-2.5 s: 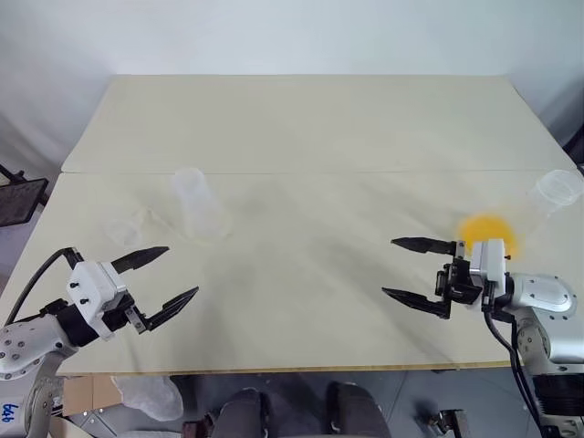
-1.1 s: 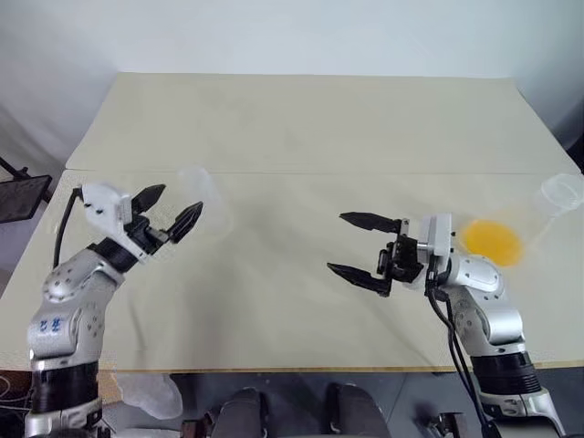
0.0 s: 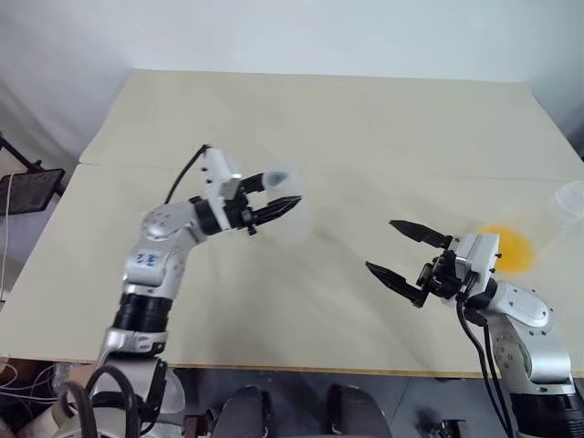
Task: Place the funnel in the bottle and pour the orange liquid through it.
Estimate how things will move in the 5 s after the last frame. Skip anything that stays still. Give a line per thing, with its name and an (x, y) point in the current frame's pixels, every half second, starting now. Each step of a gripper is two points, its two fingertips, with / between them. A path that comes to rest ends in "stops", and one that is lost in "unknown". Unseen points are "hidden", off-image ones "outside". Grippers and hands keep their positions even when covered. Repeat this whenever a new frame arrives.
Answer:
small translucent plastic bottle: (287, 203) (320, 215) (318, 216) stops
clear plastic funnel: hidden (149, 224) (140, 224) (130, 224) (132, 225) (135, 225) (137, 225) (226, 191) (307, 163) (312, 170) (316, 177)
large clear plastic bottle: (536, 227) (533, 224) (529, 223) (523, 221) stops
left gripper: (286, 174)/(302, 197) (330, 183)/(339, 214) (284, 174)/(301, 213) (130, 218)/(172, 240) (98, 241)/(138, 249) (121, 231)/(148, 234) (144, 220)/(151, 220) (225, 197)/(228, 200) (297, 177)/(296, 183) (295, 174)/(294, 196) (294, 170)/(292, 210)
right gripper: (389, 222)/(365, 262) (403, 227)/(373, 267) (402, 218)/(371, 258) (361, 209)/(348, 255) (351, 212)/(340, 260) (351, 218)/(340, 265) (351, 220)/(340, 267) (392, 222)/(370, 262) (426, 226)/(394, 258) stops

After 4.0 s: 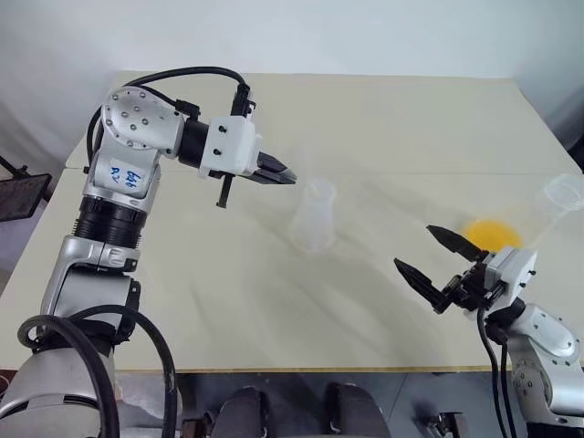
clear plastic funnel: (307, 163) (312, 170) (316, 177) (319, 181) (333, 184) (320, 182) stops
large clear plastic bottle: (524, 220) (524, 220) (524, 220) (524, 220) (537, 229) (523, 220) (527, 221) (531, 222) (532, 222) (527, 222) (487, 188)
left gripper: (297, 177)/(296, 183) (295, 174)/(294, 196) (294, 170)/(292, 210) (238, 174)/(252, 215) (256, 212)/(273, 251) (285, 225)/(297, 269) (282, 223)/(297, 267) (279, 222)/(297, 265) (278, 220)/(297, 263) (278, 217)/(299, 262) (276, 213)/(298, 256)
right gripper: (426, 226)/(394, 258) (428, 228)/(394, 259) (430, 229)/(393, 260) (455, 213)/(414, 238) (573, 250)/(524, 261) (582, 268)/(560, 272) (582, 237)/(546, 240) (582, 207)/(532, 209) (582, 187)/(526, 186) (573, 187)/(531, 183) (501, 159)/(469, 170)

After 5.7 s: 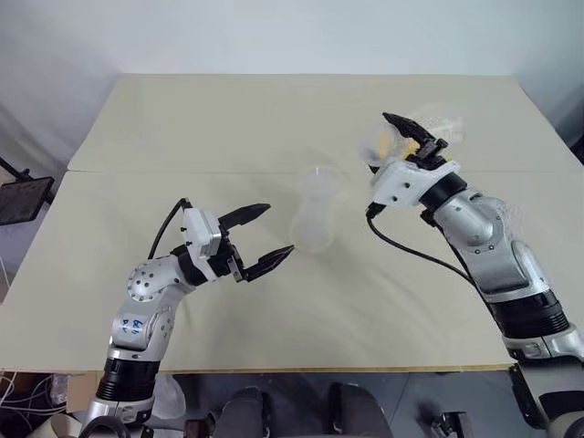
large clear plastic bottle: (415, 135) (403, 119) (397, 110) (393, 107) (391, 106) (389, 105) (387, 103) (385, 99) (385, 95) (389, 93) (390, 90)
left gripper: (271, 205)/(295, 246) (272, 204)/(296, 242) (272, 202)/(297, 240) (271, 202)/(297, 239) (270, 202)/(297, 239) (270, 202)/(298, 240) (269, 203)/(298, 241) (271, 202)/(299, 239) (271, 201)/(300, 237) (269, 199)/(300, 234) (269, 197)/(299, 232)
right gripper: (382, 113)/(364, 151) (358, 110)/(348, 146) (346, 108)/(340, 144) (341, 109)/(336, 144) (338, 111)/(333, 145) (335, 112)/(331, 146) (331, 112)/(329, 146) (328, 109)/(326, 144) (327, 107)/(326, 143) (331, 106)/(329, 142) (331, 104)/(330, 140)

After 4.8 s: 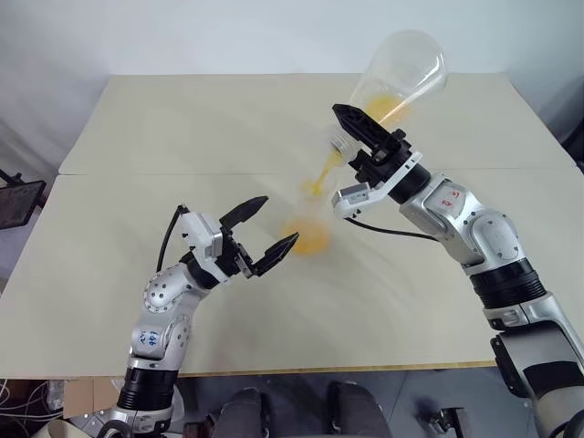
large clear plastic bottle: (391, 92) (390, 86) (391, 83) (392, 82) (389, 84) (395, 104) (410, 133) (499, 189) (556, 230) (561, 236) (561, 236)
right gripper: (332, 106)/(330, 141) (330, 101)/(329, 138) (331, 100)/(330, 137) (332, 100)/(331, 136) (329, 103)/(329, 139) (350, 103)/(340, 138) (389, 99)/(361, 134) (511, 146)/(497, 155) (582, 189)/(577, 185) (582, 205)/(582, 202) outside

